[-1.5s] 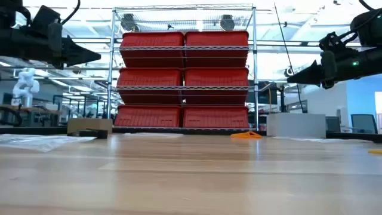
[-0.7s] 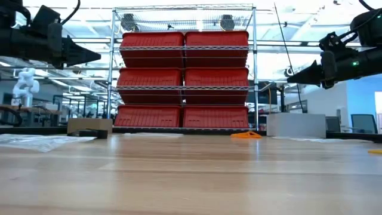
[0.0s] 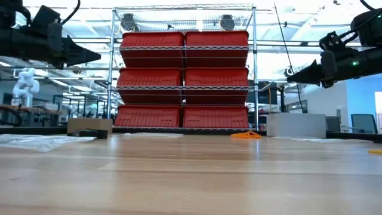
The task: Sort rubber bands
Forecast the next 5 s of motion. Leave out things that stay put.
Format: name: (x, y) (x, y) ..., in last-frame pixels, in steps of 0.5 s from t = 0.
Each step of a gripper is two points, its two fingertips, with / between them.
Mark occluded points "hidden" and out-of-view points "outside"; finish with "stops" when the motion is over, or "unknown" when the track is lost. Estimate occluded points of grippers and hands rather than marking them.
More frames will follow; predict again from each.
clear zip bag with white label: (322, 140) (322, 140) (322, 140) (322, 140) (322, 140) (318, 140) (295, 139) (273, 139) (261, 139) stops
robot's right gripper: (286, 81)/(286, 81) (287, 50)/(287, 50) (283, 70)/(283, 70) (291, 93)/(291, 93) (302, 118)/(302, 118) (322, 140)/(322, 140) (285, 143)/(285, 143) (243, 105)/(243, 105) (286, 142)/(286, 142) (248, 123)/(248, 123) (249, 146)/(250, 140)

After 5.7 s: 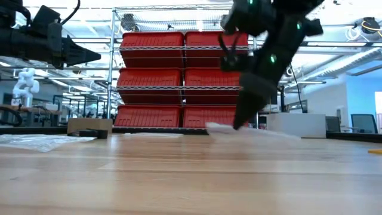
clear zip bag with white label: (252, 134) (235, 126) (219, 117) (201, 108) (181, 97) (167, 89) (167, 89) (169, 91) (172, 93) (174, 95) (175, 96)
robot's left gripper: (100, 58)/(100, 58) (100, 58)/(100, 58) (101, 53)/(101, 53) (99, 48)/(99, 48) (105, 52)/(98, 48) (129, 53)/(124, 50) (150, 55)/(146, 52) (151, 56)/(147, 53) (148, 56)/(147, 56) (149, 59)/(149, 59) (149, 60)/(149, 60)
robot's right gripper: (235, 128)/(235, 128) (201, 84)/(201, 84) (198, 88)/(198, 88) (197, 85)/(197, 85) (175, 67)/(175, 67) (166, 52)/(166, 52) (167, 53)/(167, 53) (172, 59)/(172, 59) (172, 60)/(172, 60) (161, 36)/(163, 42) (154, 44)/(157, 50)

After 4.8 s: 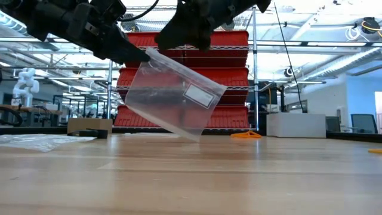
clear zip bag with white label: (175, 96) (174, 96) (169, 98) (169, 100) (173, 97) (174, 95) (175, 93) (171, 94) (167, 93) stops
robot's left gripper: (149, 60)/(149, 60) (149, 61)/(149, 61) (150, 62)/(150, 62) (152, 64)/(152, 64) (153, 64)/(153, 64) (156, 56)/(156, 56) stops
robot's right gripper: (156, 40)/(159, 46) (151, 51)/(154, 54) (160, 62)/(160, 62) (184, 87)/(185, 87) (206, 100)/(206, 100) (210, 62)/(211, 67) (189, 64)/(189, 64) (181, 66)/(181, 66) (176, 69)/(176, 69) (171, 66)/(171, 66) (169, 64)/(169, 64)

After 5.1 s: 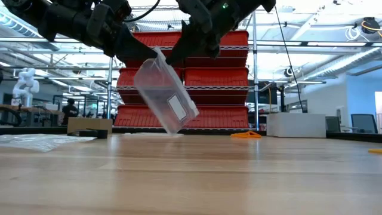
clear zip bag with white label: (165, 93) (147, 92) (143, 97) (144, 95) (147, 95) (148, 94) (149, 94) (149, 92) (153, 89) (147, 85) (154, 88)
robot's left gripper: (156, 56)/(156, 56) (156, 56)/(156, 56) (156, 57)/(156, 57) (156, 57)/(156, 57) (156, 57)/(156, 57) (156, 57)/(156, 57) (162, 52)/(162, 52) (170, 52)/(170, 52) (168, 51)/(168, 51) stops
robot's right gripper: (167, 62)/(167, 62) (165, 76)/(165, 76) (168, 77)/(168, 77) (164, 73)/(164, 73) (163, 82)/(168, 83) (158, 79)/(159, 79) (165, 76)/(166, 76) (166, 81)/(167, 82) (164, 72)/(166, 73) (163, 73)/(163, 74) (167, 73)/(168, 74)

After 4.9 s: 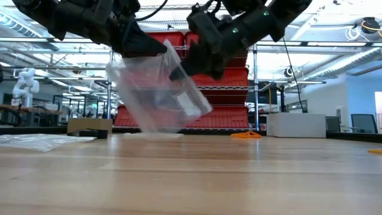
clear zip bag with white label: (158, 90) (140, 80) (156, 91) (159, 95) (149, 89) (132, 76) (127, 73) (127, 74) (128, 75) (134, 78) (138, 79)
wide black rubber band: (95, 134) (95, 134) (95, 134) (95, 134) (95, 134) (95, 134) (95, 134) (107, 120) (138, 83) (160, 53) (167, 46)
robot's left gripper: (166, 51)/(166, 51) (167, 48)/(167, 48) (164, 55)/(164, 55) (154, 62)/(154, 62) (147, 59)/(147, 59) (127, 40)/(127, 40) (122, 41)/(122, 41) (121, 43)/(121, 43) (122, 41)/(122, 41) (128, 44)/(128, 44) (133, 40)/(133, 40)
robot's right gripper: (170, 78)/(171, 78) (156, 78)/(159, 81) (163, 78)/(165, 80) (189, 46)/(192, 52) (158, 61)/(162, 67) (109, 103)/(117, 106) (95, 125)/(105, 126) (102, 134)/(103, 135) (144, 98)/(144, 98) (174, 40)/(174, 40) (175, 45)/(175, 45)

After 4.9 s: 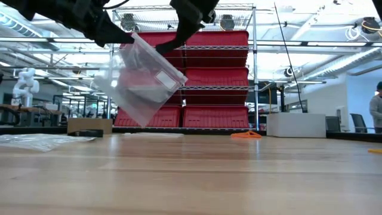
clear zip bag with white label: (140, 80) (136, 78) (137, 78) (138, 79) (139, 78) (135, 75) (132, 72) (132, 71) (136, 71) (144, 70) (146, 70)
wide black rubber band: (168, 46) (165, 46) (162, 46) (159, 45) (163, 51) (157, 53) (149, 50) (142, 61) (148, 74) (156, 72) (160, 71)
robot's left gripper: (132, 41)/(132, 41) (133, 38)/(133, 38) (133, 39)/(133, 39) (136, 42)/(136, 42) (138, 38)/(138, 38) (138, 36)/(138, 36) (138, 35)/(138, 35) (139, 34)/(139, 34) (139, 32)/(139, 32) stops
robot's right gripper: (175, 45)/(175, 45) (173, 45)/(173, 45) (173, 43)/(173, 43) (167, 45)/(167, 45) (167, 48)/(167, 48) (166, 56)/(166, 56) (155, 47)/(155, 47) (148, 50)/(151, 52) (173, 37)/(175, 39) (213, 62)/(213, 64) (201, 69)/(204, 75)

